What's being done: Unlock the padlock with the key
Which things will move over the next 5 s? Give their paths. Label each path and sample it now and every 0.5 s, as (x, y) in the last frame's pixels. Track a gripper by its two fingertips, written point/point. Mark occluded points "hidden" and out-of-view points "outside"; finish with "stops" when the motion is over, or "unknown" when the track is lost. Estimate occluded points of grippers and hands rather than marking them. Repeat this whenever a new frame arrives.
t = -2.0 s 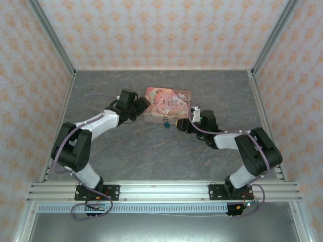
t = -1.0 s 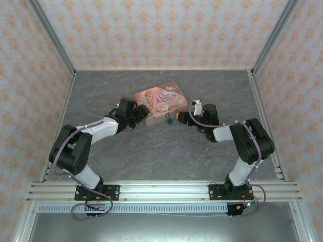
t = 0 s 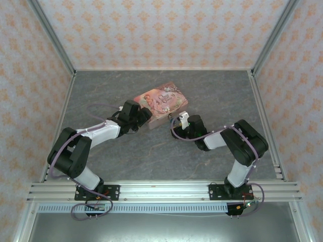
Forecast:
pink book-shaped box: (161, 105) (161, 105) (161, 105) (161, 105) (161, 105) (158, 104) (156, 104) (153, 103) (152, 104) (148, 105) (148, 106)
small blue padlock: (172, 120) (172, 120) (171, 120) (173, 120) (174, 120) (173, 118) (172, 116) (171, 113) (170, 112) (169, 111) (168, 113)
robot's right gripper: (172, 129)/(179, 124) (170, 127)/(176, 123) (169, 125)/(174, 122) (172, 125)/(173, 124) (174, 125)/(175, 124) (173, 125)/(173, 125) (172, 121)/(172, 121) (171, 118)/(171, 118) (171, 117)/(171, 117) (169, 114)/(169, 114) (169, 118)/(169, 118)

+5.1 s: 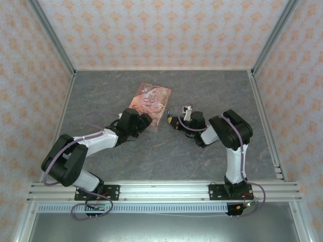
pink book-shaped box: (149, 106) (149, 107) (149, 107) (147, 108) (144, 108) (144, 108) (144, 108) (143, 108) (143, 108) (142, 108) (140, 108)
small blue padlock: (169, 114) (167, 116) (165, 117) (162, 118) (159, 119) (159, 120) (159, 120) (158, 121) (159, 121) (159, 120) (158, 118)
robot's left gripper: (142, 129)/(150, 120) (141, 130)/(149, 122) (139, 130)/(148, 122) (138, 131)/(147, 122) (132, 131)/(141, 123) stops
robot's right gripper: (170, 119)/(170, 119) (170, 119)/(172, 120) (168, 116)/(172, 117) (167, 116)/(170, 117) (164, 115)/(169, 115) (157, 115)/(161, 115) (156, 117)/(159, 116) (157, 119)/(160, 118) (159, 119)/(160, 119) (161, 117)/(161, 117) (160, 115)/(160, 115)

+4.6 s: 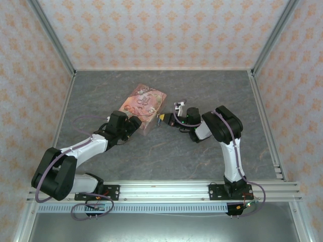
pink book-shaped box: (142, 108) (140, 108) (138, 109) (137, 110) stops
small blue padlock: (158, 119) (158, 118) (155, 117) (154, 118) (152, 122) stops
robot's left gripper: (130, 132)/(139, 123) (130, 132)/(139, 123) (130, 132)/(139, 123) (129, 133)/(138, 124) (116, 127)/(129, 117) (135, 106)/(146, 99) (141, 106)/(151, 100) stops
robot's right gripper: (161, 116)/(161, 116) (160, 114)/(160, 114) (161, 109)/(161, 109) (161, 108)/(164, 109) (161, 112)/(165, 112) (158, 114)/(163, 114) (156, 115)/(161, 116) (153, 117)/(157, 117) (150, 117)/(154, 117) stops

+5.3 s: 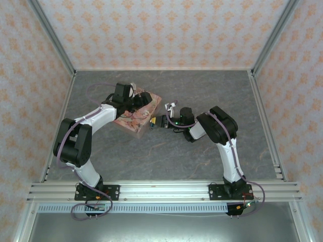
small blue padlock: (152, 124) (152, 124) (152, 122) (155, 117) (163, 115) (174, 126) (179, 135) stops
robot's left gripper: (141, 105)/(151, 99) (141, 105)/(150, 100) (141, 105)/(150, 100) (141, 106)/(151, 100) (142, 106)/(152, 100) (133, 97)/(146, 91) (120, 104)/(134, 97) (107, 106)/(122, 98) (76, 129)/(95, 119) (80, 128)/(99, 121) (90, 120)/(109, 116)
robot's right gripper: (152, 120)/(153, 120) (153, 121)/(153, 121) (153, 118)/(153, 118) (156, 114)/(156, 114) (165, 111)/(165, 111) (176, 124)/(176, 124) (179, 133)/(182, 133) (189, 115)/(201, 113) (219, 112)/(237, 116) (217, 111)/(234, 114) (217, 111)/(233, 114)

